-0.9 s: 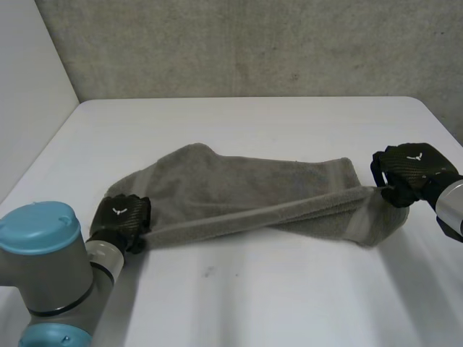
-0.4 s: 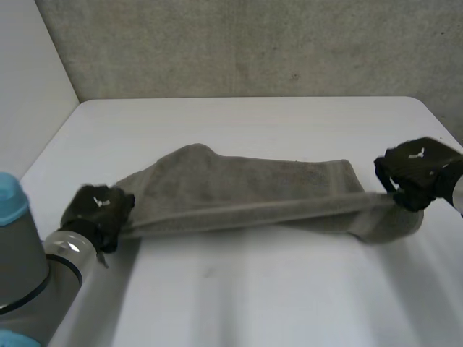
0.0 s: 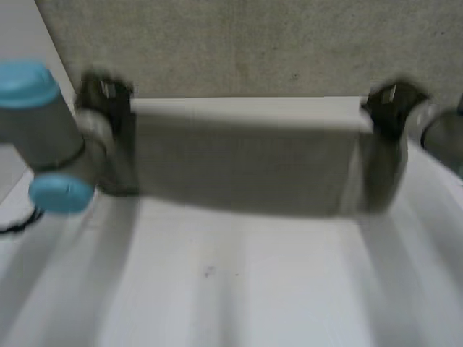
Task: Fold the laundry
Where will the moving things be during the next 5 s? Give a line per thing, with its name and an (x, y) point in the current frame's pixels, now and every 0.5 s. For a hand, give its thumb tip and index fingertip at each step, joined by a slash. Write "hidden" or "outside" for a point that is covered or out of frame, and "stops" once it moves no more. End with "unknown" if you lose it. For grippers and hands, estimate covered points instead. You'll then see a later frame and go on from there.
grey towel: (253, 165) (242, 76) (245, 187) (246, 188) (248, 189) (250, 191) (250, 191) (248, 189) (247, 188) (254, 208) (252, 209)
left hand: (127, 127)/(130, 111) (113, 101)/(119, 82) (127, 214)/(135, 196) (124, 215)/(133, 197) (121, 217)/(130, 198) (118, 218)/(127, 200) (118, 218)/(127, 200) (118, 218)/(127, 200) (120, 216)/(128, 198) (128, 207)/(136, 190) (139, 191)/(150, 163)
right hand: (382, 135)/(374, 123) (389, 103)/(380, 87) (363, 233)/(353, 218) (369, 245)/(354, 221) (375, 257)/(355, 225) (381, 269)/(356, 228) (378, 265)/(358, 228) (375, 248)/(363, 221) (380, 226)/(370, 209) (401, 215)/(388, 199) (390, 199)/(372, 167)

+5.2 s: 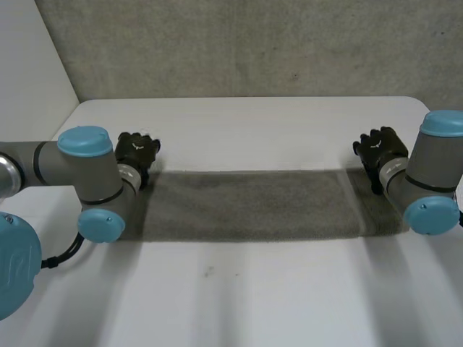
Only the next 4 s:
grey towel: (250, 205) (250, 205) (250, 205) (307, 213) (284, 215) (252, 215) (255, 217) (243, 221) (233, 223)
left hand: (145, 182)/(158, 147) (129, 152)/(142, 87) (132, 197)/(138, 127) (131, 202)/(138, 132) (132, 204)/(139, 133) (134, 208)/(142, 138) (136, 212)/(145, 143) (141, 207)/(150, 136) (181, 224)/(185, 156)
right hand: (377, 192)/(356, 148) (397, 165)/(380, 108) (400, 233)/(383, 196) outside (344, 198)/(326, 173) (258, 256)/(228, 212) (327, 231)/(309, 189) (265, 225)/(237, 180) (247, 236)/(220, 178)

